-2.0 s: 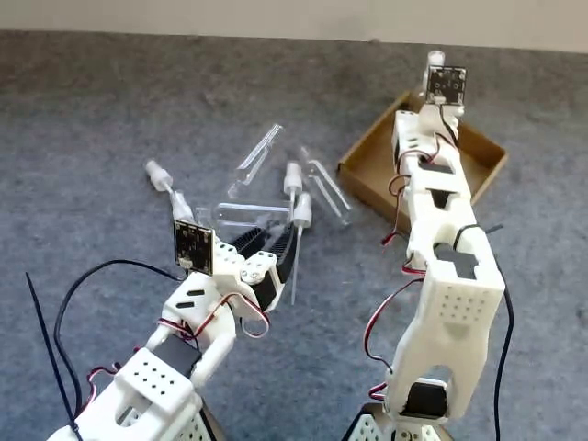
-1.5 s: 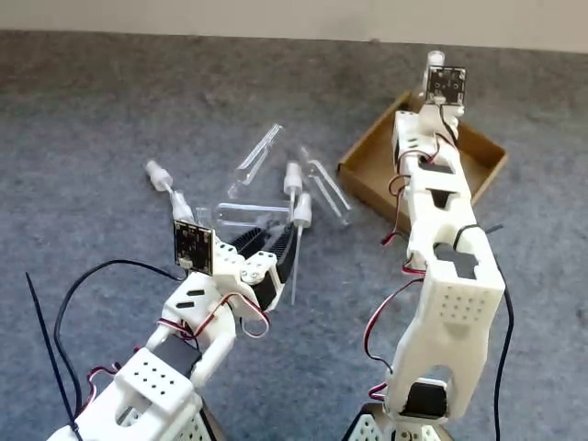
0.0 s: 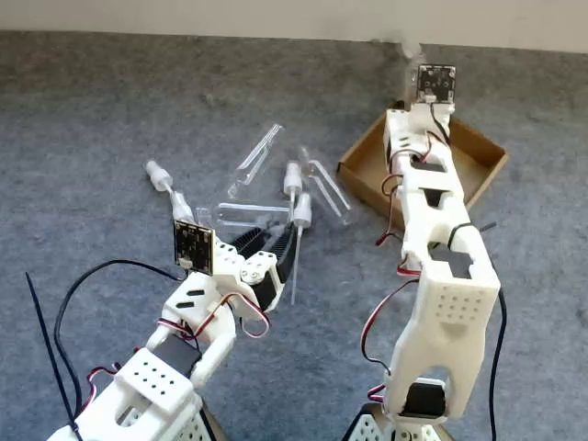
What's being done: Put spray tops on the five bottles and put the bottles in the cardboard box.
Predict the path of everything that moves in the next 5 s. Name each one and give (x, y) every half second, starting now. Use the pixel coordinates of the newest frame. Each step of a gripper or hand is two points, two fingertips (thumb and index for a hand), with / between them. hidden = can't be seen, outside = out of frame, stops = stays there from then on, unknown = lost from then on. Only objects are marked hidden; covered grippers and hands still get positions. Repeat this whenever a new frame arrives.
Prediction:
clear plastic bottle: (419, 110) (424, 114) hidden hidden hidden hidden hidden hidden (404, 104) (356, 94) (320, 116)
left gripper: (264, 229)/(293, 223) (264, 229)/(293, 223) (264, 229)/(293, 223) (264, 229)/(293, 223) (264, 229)/(293, 223) (264, 229)/(293, 223) (264, 229)/(293, 223) (264, 229)/(293, 223) (253, 224)/(281, 218) (192, 209)/(219, 195) (161, 203)/(187, 185)
right gripper: (401, 103)/(433, 106) (410, 104)/(441, 108) (428, 114)/(459, 118) (432, 135)/(464, 130) (433, 151)/(466, 137) (434, 161)/(468, 145) (433, 167)/(466, 150) (426, 155)/(459, 139) (398, 127)/(431, 111) (346, 120)/(381, 105) (310, 141)/(345, 129)

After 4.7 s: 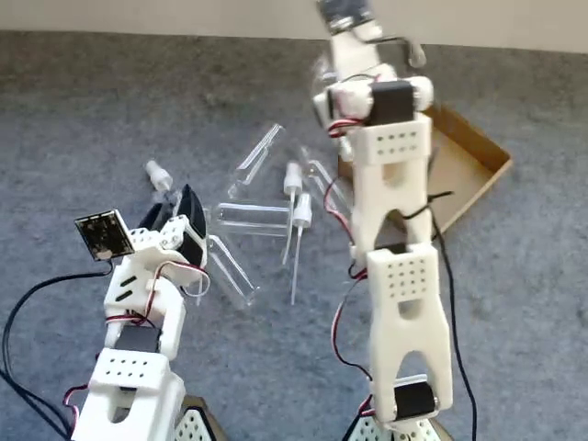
clear plastic bottle: (335, 95) (310, 130) (326, 169) (338, 220) (338, 252) (335, 259) (334, 262) (332, 265) stops
left gripper: (161, 203)/(187, 185) (161, 203)/(187, 185) (161, 203)/(187, 185) (165, 204)/(191, 185) (167, 204)/(194, 186) (166, 201)/(192, 184) (165, 196)/(190, 180) (163, 191)/(187, 177) (165, 201)/(187, 190) (169, 222)/(190, 216) (176, 250)/(196, 246)
right gripper: (325, 122)/(361, 108) (300, 154)/(334, 142) (312, 173)/(349, 161) (318, 217)/(357, 202) (315, 247)/(356, 227) (324, 239)/(362, 221) (343, 221)/(377, 208) (362, 203)/(391, 194) (374, 206)/(396, 201) (380, 224)/(394, 223) (382, 244)/(390, 243)

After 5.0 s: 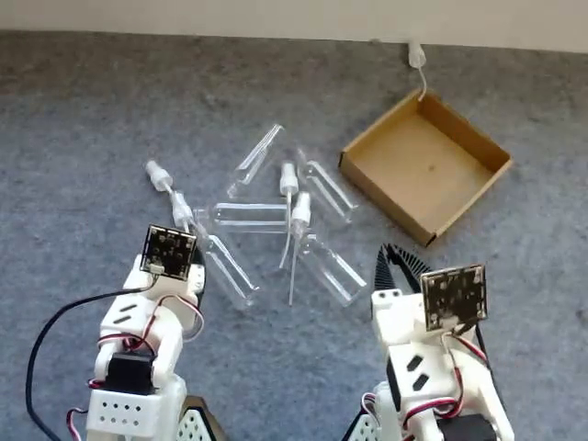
white spray top: (420, 71) (420, 71) (420, 71) (420, 71) (420, 71) (417, 73) (414, 75) (412, 77) (397, 112) (360, 200) (375, 232)
clear plastic bottle: (332, 266) (329, 266) (341, 259) (351, 257) (360, 256) stops
left gripper: (176, 250)/(196, 246) (152, 290)/(170, 291) (148, 306)/(167, 308) stops
right gripper: (382, 244)/(390, 243) (364, 271)/(373, 269) (363, 288)/(372, 288) (363, 297)/(372, 297) (361, 304)/(371, 304) stops
human hand: outside outside outside outside outside outside outside (445, 53)/(446, 53) (399, 73)/(386, 105) (362, 118)/(333, 175) outside

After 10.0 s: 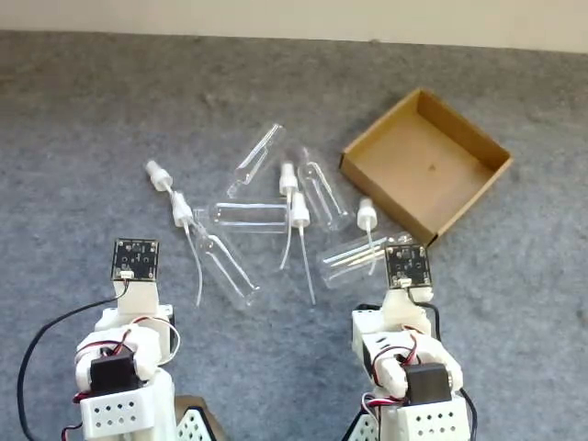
left gripper: (149, 308)/(167, 310) (149, 308)/(167, 310) (134, 292)/(153, 298) (130, 286)/(149, 292) (129, 283)/(147, 290) (129, 283)/(147, 290) (120, 285)/(138, 292) (117, 286)/(135, 292) (121, 284)/(139, 291) (125, 283)/(143, 290) (126, 282)/(144, 289)
right gripper: (361, 306)/(370, 305) (361, 306)/(370, 305) (361, 306)/(370, 305) (361, 306)/(370, 305) (361, 306)/(370, 305) (362, 288)/(371, 287) (374, 248)/(387, 245) (356, 225)/(382, 214) (320, 202)/(363, 184) (305, 197)/(352, 176) (306, 207)/(348, 185)

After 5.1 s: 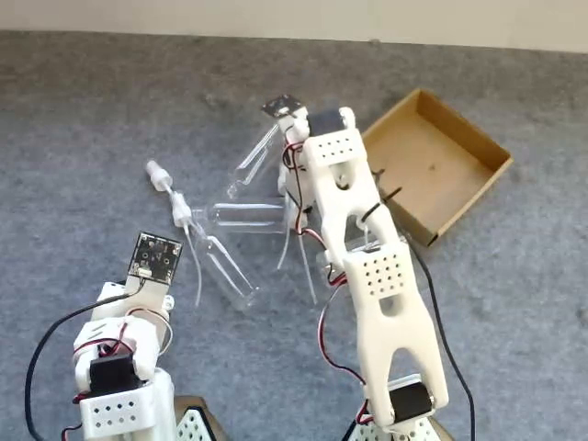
white spray top: (366, 233) (346, 236) (326, 238) (322, 239) (323, 238) (326, 236) stops
clear plastic bottle: hidden hidden (322, 110) (347, 160) (371, 214) (360, 237) (351, 256) (350, 256) (350, 256) (352, 253) (355, 248)
white spray top: (173, 196) (171, 197) (169, 197) (169, 198) (169, 198) (169, 198) (169, 198) (169, 198) (166, 198) (164, 188) (170, 173)
white spray top: (190, 241) (184, 242) (178, 244) stops
left gripper: (126, 282)/(144, 289) (126, 282)/(144, 289) (126, 282)/(144, 289) (129, 276)/(150, 285) (133, 262)/(159, 272) (140, 220)/(171, 225) (144, 185)/(179, 186) (141, 178)/(172, 176) (145, 178)/(169, 174) (151, 167)/(168, 164) (156, 150)/(175, 147)
right gripper: (306, 209)/(347, 187) (309, 178)/(349, 159) (312, 146)/(351, 130) (333, 188)/(373, 174) (351, 240)/(393, 226) (341, 257)/(380, 242) (333, 270)/(370, 255) (333, 271)/(369, 255) (333, 271)/(369, 255) (332, 266)/(371, 252) (331, 257)/(373, 248)

